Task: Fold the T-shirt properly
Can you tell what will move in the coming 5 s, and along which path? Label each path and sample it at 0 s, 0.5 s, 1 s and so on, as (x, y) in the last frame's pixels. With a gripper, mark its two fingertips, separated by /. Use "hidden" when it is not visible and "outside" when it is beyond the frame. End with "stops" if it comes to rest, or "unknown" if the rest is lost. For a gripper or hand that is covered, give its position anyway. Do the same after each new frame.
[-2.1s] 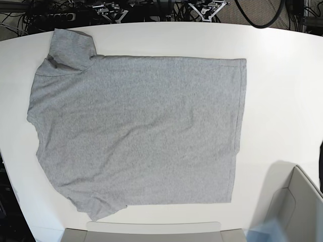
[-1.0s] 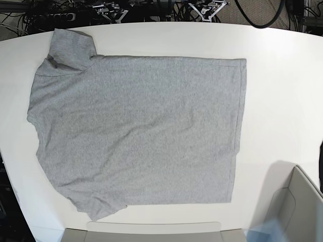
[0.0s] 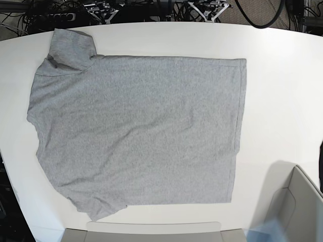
robot's left gripper: (201, 7)/(200, 7) outside outside (223, 3)/(221, 3) (226, 7)/(223, 7) (226, 7)/(223, 7) (226, 8)/(223, 7) (226, 27)/(219, 26) (234, 51)/(224, 52) (246, 49)/(239, 53) (240, 61)/(234, 65)
robot's right gripper: (110, 10)/(110, 10) (100, 0)/(100, 0) outside (86, 4)/(86, 4) (67, 22)/(61, 22) (47, 37)/(39, 34) (55, 50)/(48, 46) (64, 48)/(58, 44) (61, 46)/(54, 43) stops

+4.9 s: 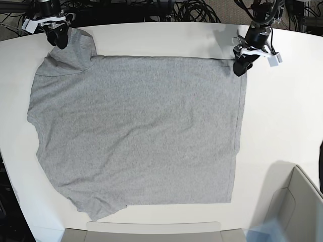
grey T-shirt: (135, 129) (136, 125) (139, 120) (141, 124) (142, 128) (142, 135) (141, 142) (142, 144) (142, 145) stops
robot's left gripper: (240, 61)/(234, 65) (236, 59)/(235, 60) (245, 47)/(244, 47) (254, 60)/(254, 61) (253, 77)/(252, 77) (251, 100)/(251, 100) (249, 114)/(249, 114) (250, 120)/(249, 120) (244, 121)/(243, 122) (247, 117)/(241, 123) (243, 105)/(236, 111)
robot's right gripper: (61, 46)/(54, 43) (58, 42)/(58, 42) (51, 38)/(51, 38) (57, 56)/(57, 56) (49, 89)/(48, 89) (49, 119)/(48, 119) (49, 131)/(49, 130) (60, 149)/(59, 149) (66, 159)/(66, 160) (59, 161)/(47, 161) (42, 110)/(31, 110)

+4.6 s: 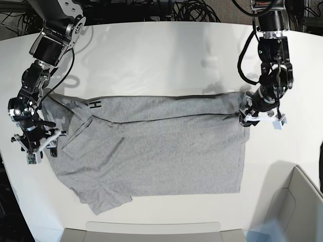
grey T-shirt: (142, 147) (142, 147) (142, 147) (142, 147) (143, 147) (145, 144) (149, 139) (156, 127) (169, 106) (167, 103) (166, 102)
robot's left gripper: (246, 117)/(240, 123) (245, 104)/(237, 109) (249, 96)/(240, 101) (254, 99)/(246, 103) (257, 98)/(248, 102) (243, 100)/(242, 101) (249, 87)/(248, 88) (265, 65)/(264, 65) (283, 48)/(282, 48) (287, 47)/(277, 48) (304, 51)/(294, 55)
robot's right gripper: (54, 157)/(42, 157) (44, 109)/(33, 109) (47, 105)/(36, 105) (52, 105)/(41, 104) (54, 104)/(43, 104) (56, 105)/(55, 105) (48, 99)/(47, 99) (56, 88)/(56, 88) (64, 62)/(64, 62) (60, 58)/(49, 60) (52, 85)/(39, 87)

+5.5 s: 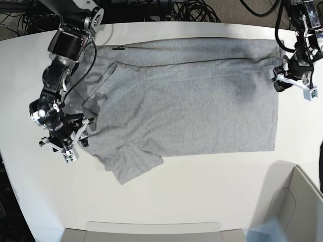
grey T-shirt: (166, 101) (167, 101) (172, 95) (172, 95) (172, 95) (172, 95) (172, 95) (172, 95) (172, 95) (171, 96) (170, 98)
robot's left gripper: (285, 82)/(275, 85) (277, 82)/(266, 84) (277, 84)/(267, 87) (277, 85)/(266, 87) (275, 84)/(264, 86) (278, 111)/(268, 114) (279, 141)/(269, 146) (271, 137)/(261, 140) (263, 140)/(252, 142) (257, 143)/(256, 143) (257, 143)/(257, 144)
robot's right gripper: (83, 144)/(71, 148) (87, 136)/(77, 137) (85, 110)/(74, 114) (88, 155)/(77, 159) (95, 150)/(85, 150) (116, 145)/(107, 146) (113, 144)/(104, 145) (113, 143)/(103, 145) (112, 143)/(104, 145) (106, 148)/(105, 148) (102, 174)/(101, 174)

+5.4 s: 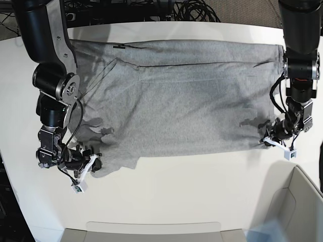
grey T-shirt: (169, 99) (166, 101) (162, 93) (163, 83) (162, 81) (161, 79) (161, 79) (161, 79) (161, 79) (160, 83) (160, 84)
robot's left gripper: (262, 140)/(262, 140) (265, 144)/(264, 144) (265, 121)/(265, 121) (271, 102)/(270, 102) (269, 86)/(268, 86) (267, 75)/(266, 75) (285, 88)/(272, 85) (280, 84)/(265, 80) (277, 74)/(262, 68) (259, 82)/(246, 78) (254, 89)/(253, 89)
robot's right gripper: (98, 166)/(97, 167) (91, 168)/(90, 168) (74, 149)/(73, 150) (70, 127)/(69, 128) (64, 108)/(63, 109) (66, 98)/(64, 98) (70, 94)/(57, 100) stops

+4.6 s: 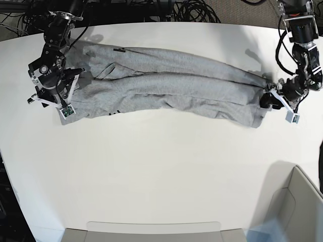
grey T-shirt: (159, 84) (160, 84) (164, 84) (169, 84) (173, 84) (172, 84) (174, 83) (178, 81) (177, 81) (172, 81) (168, 82)
robot's left gripper: (256, 87)/(246, 84) (258, 88)/(257, 88) (287, 84)/(286, 85) (287, 83)/(285, 83) (283, 80)/(273, 80) (256, 83)/(254, 83) (281, 82)/(279, 82) (290, 80)/(289, 81) (296, 96)/(295, 96) (263, 90)/(262, 90) (234, 87)/(233, 87)
robot's right gripper: (68, 94)/(56, 99) (68, 94)/(55, 100) (68, 94)/(55, 100) (68, 94)/(55, 100) (68, 94)/(56, 100) (68, 94)/(56, 100) (70, 98)/(58, 104) (70, 99)/(58, 105) (71, 99)/(58, 105) (76, 95)/(63, 101) (76, 95)/(63, 101)

